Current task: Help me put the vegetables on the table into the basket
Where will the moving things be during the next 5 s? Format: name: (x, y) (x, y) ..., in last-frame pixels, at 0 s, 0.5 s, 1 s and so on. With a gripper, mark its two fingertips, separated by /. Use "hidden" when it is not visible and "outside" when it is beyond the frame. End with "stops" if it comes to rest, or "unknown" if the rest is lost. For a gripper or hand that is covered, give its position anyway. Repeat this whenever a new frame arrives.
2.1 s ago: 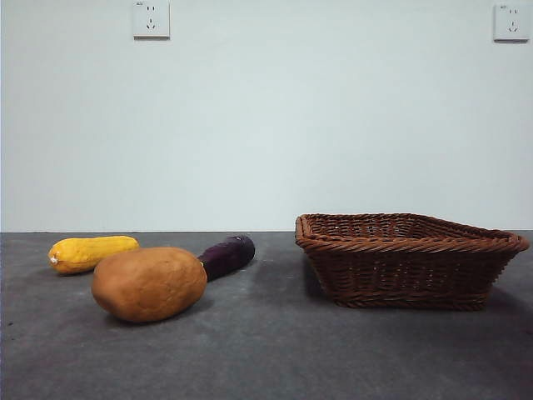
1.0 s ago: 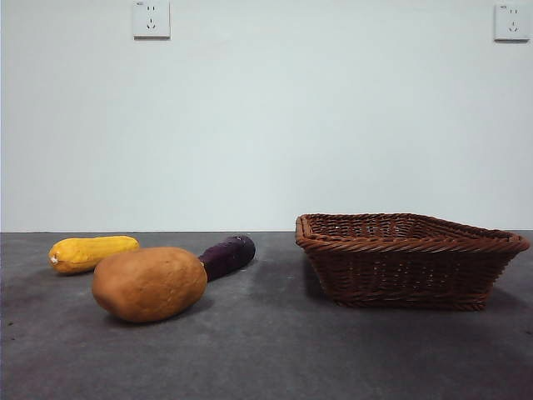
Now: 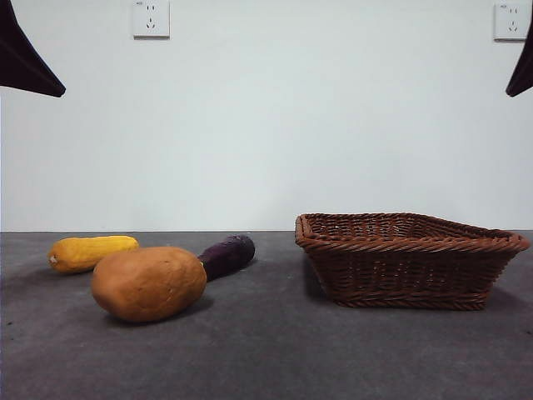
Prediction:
yellow corn cob: (93, 254) (93, 254) (93, 254) (93, 254) (93, 254) (93, 254) (93, 254) (112, 230) (239, 99) (328, 111) hidden
brown wicker basket: (410, 260) (410, 260) (410, 260) (414, 258) (435, 210) (444, 178) (445, 176) (447, 176) (444, 181) (410, 184) (408, 181)
left gripper: (0, 104)/(62, 93) (0, 137)/(61, 126) (0, 160)/(66, 150) (0, 160)/(54, 149) (22, 170)/(70, 157) (50, 207)/(99, 199) (69, 244)/(112, 245) (92, 227)/(132, 234) (211, 99)/(262, 92) (308, 114)/(356, 109) (297, 165)/(366, 133)
right gripper: (509, 94)/(531, 121) (447, 151)/(507, 179) (423, 221)/(481, 245) (444, 243)/(463, 247) (474, 192)/(484, 194) (486, 159)/(496, 161) (487, 159)/(497, 160) (489, 157)/(499, 159) (488, 159)/(498, 161) (452, 160)/(462, 161) (453, 159)/(463, 160)

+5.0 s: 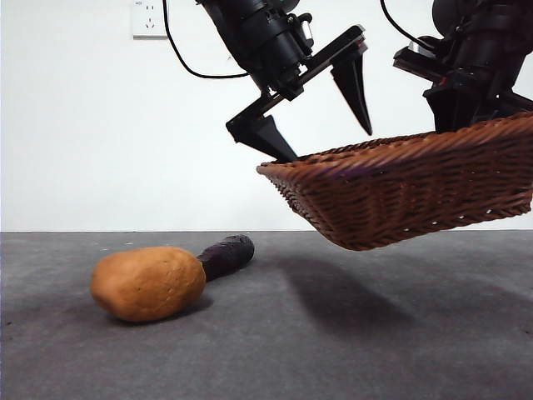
brown potato: (149, 284) (149, 284) (152, 281) (154, 289) (164, 273) (306, 66) (359, 86) (371, 155) (397, 169) (408, 170) (410, 171)
purple eggplant with green stem: (217, 260) (217, 260) (217, 260) (217, 260) (217, 260) (217, 260) (217, 260) (217, 260) (217, 260) (217, 260) (220, 239)
brown wicker basket: (406, 180) (446, 193) (455, 194) (455, 194) (455, 194) (435, 173) (390, 169) (407, 175) (451, 185) (458, 187) (458, 189)
left gripper: (301, 167)/(371, 134) (184, 126)/(251, 106) (124, 271)/(173, 290) (142, 271)/(182, 292) (141, 269)/(187, 296) (296, 106)/(346, 46) (323, 108)/(400, 40) (247, 132)/(326, 86) (199, 163)/(260, 145) (212, 232)/(263, 231) (215, 238)/(253, 239)
right gripper: (451, 158)/(461, 159) (493, 168)/(503, 169) (501, 168)/(511, 169) (501, 168)/(511, 169) (501, 168)/(511, 169) (477, 158)/(487, 159) (430, 152)/(440, 153) (449, 156)/(459, 157) (501, 163)/(511, 165) (511, 165)/(521, 166) (511, 165)/(521, 167)

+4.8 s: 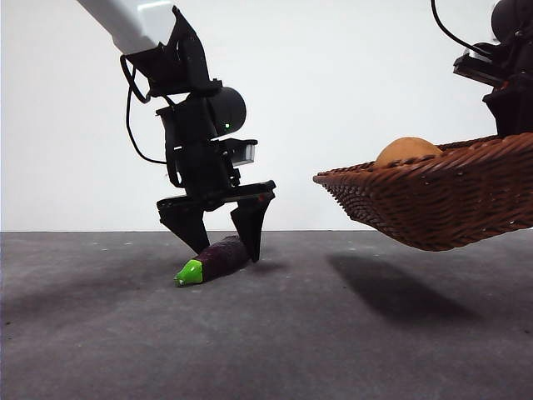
yellow corn cob: hidden hidden hidden hidden (337, 175) (345, 218) (350, 239) stops
brown potato: (410, 171) (408, 171) (341, 158) (317, 153) (356, 182) (373, 224) (382, 244) stops
purple eggplant with green stem: (217, 260) (227, 211) (311, 71) (322, 141) (379, 162) (383, 208) (385, 230) stops
brown wicker basket: (458, 188) (457, 189) (403, 177) (378, 173) (411, 192) (414, 233) (415, 253) stops
left gripper: (207, 259)/(255, 262) (225, 210)/(252, 209) (297, 72)/(336, 58) (321, 114)/(371, 35) outside outside outside outside outside outside outside
right gripper: (511, 165)/(521, 167) (509, 165)/(519, 167) (446, 156)/(456, 158) (415, 151)/(424, 153) (446, 173)/(456, 175) (446, 219)/(456, 220) (433, 237)/(476, 248) (459, 124)/(513, 140) outside outside outside

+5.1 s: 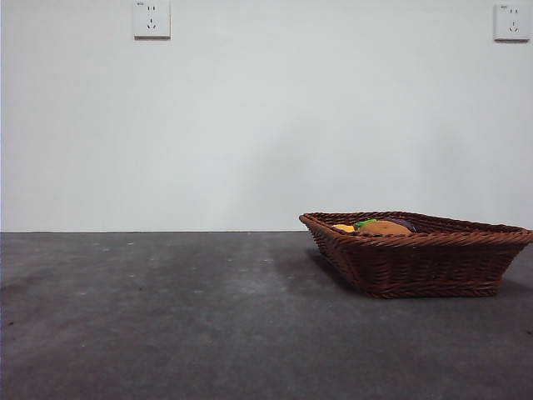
right gripper: outside (529, 29)/(531, 50) (516, 29)/(531, 50) (502, 20)/(531, 42) (512, 12)/(531, 33) outside outside outside outside outside outside

